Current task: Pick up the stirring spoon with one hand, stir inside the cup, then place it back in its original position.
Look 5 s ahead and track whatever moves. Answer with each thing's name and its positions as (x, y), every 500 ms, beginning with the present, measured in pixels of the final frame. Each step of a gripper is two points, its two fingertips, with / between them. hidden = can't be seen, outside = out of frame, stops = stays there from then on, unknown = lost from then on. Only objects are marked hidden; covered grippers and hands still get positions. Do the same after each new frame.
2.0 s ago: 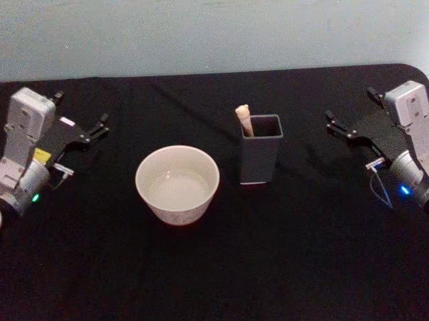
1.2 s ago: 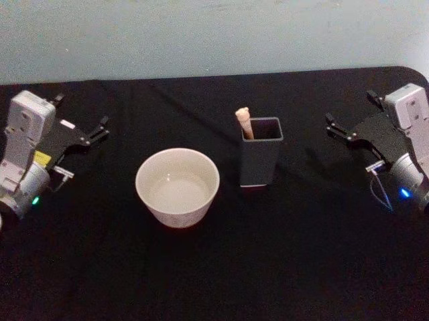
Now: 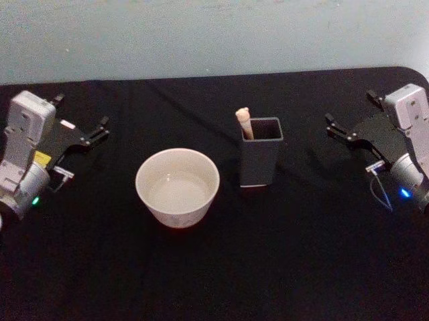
metal spoon with beige handle: (249, 139) (249, 139) (249, 139) (249, 139) (249, 139) (249, 139) (249, 139) (250, 139) (251, 138) (252, 133) (259, 111)
robot's right gripper: (330, 113)/(369, 91) (319, 111)/(358, 88) (283, 119)/(318, 94) (246, 132)/(278, 106) (231, 128)/(263, 103) (226, 124)/(258, 99) (227, 123)/(258, 99) (233, 118)/(251, 104) (240, 114)/(247, 109) (240, 114)/(247, 109) (253, 82)/(260, 77)

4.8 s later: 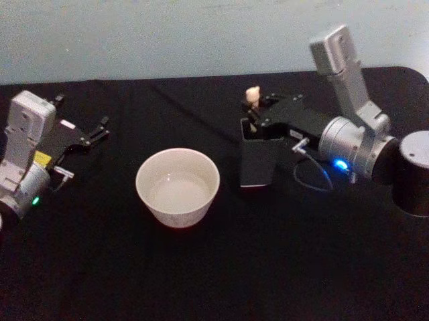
metal spoon with beige handle: (254, 125) (266, 91) (266, 72) (237, 99) (209, 126) (185, 149) (182, 153) (182, 154) (188, 155) (192, 161) (188, 175)
robot's right gripper: (247, 97)/(254, 92) (264, 55)/(272, 50) (265, 38)/(274, 34) (223, 53)/(232, 47) (188, 92)/(195, 86) (178, 122)/(185, 115) (175, 127)/(183, 121) (176, 129)/(183, 123) (180, 129)/(188, 123) (192, 134)/(200, 128) (187, 155)/(194, 147)

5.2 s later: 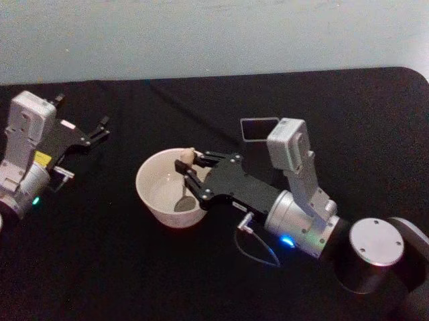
metal spoon with beige handle: (186, 181) (175, 173) (184, 161) (195, 156) (197, 169) (184, 178) (175, 169) (180, 153) (191, 154) (196, 168) (188, 181)
robot's right gripper: (179, 158)/(186, 150) (168, 148)/(175, 141) (177, 135)/(184, 129) (190, 134)/(197, 128) (193, 148)/(200, 141) (178, 159)/(185, 151) (167, 148)/(174, 141) (174, 130)/(182, 123) (187, 128)/(194, 122) (193, 145)/(200, 138) (183, 157)/(189, 150)

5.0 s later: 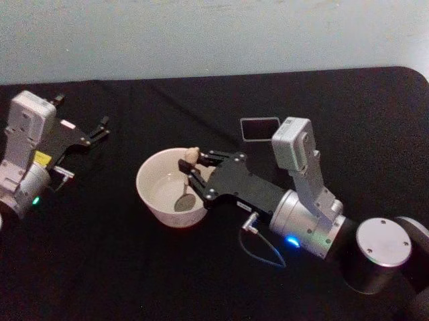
metal spoon with beige handle: (188, 181) (179, 168) (181, 157) (186, 149) (193, 124) (217, 88) (234, 98) (252, 107) (265, 117) (262, 133) (259, 140)
robot's right gripper: (183, 157)/(189, 150) (169, 143)/(176, 136) (176, 132)/(183, 125) (180, 131)/(187, 125) (188, 102)/(196, 95) (222, 53)/(231, 46) (258, 51)/(267, 44) (269, 65)/(278, 58) (264, 94)/(272, 88) (260, 112)/(267, 107) (258, 117)/(265, 111)

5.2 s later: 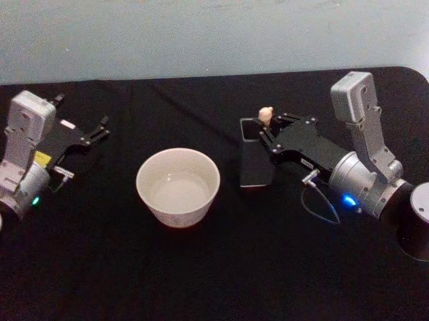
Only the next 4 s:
metal spoon with beige handle: (259, 140) (253, 138) (249, 136) stops
robot's right gripper: (258, 116)/(265, 111) (252, 119)/(270, 105) (244, 125)/(278, 100) (243, 118)/(279, 92) (290, 67)/(331, 51) (289, 115)/(327, 98) stops

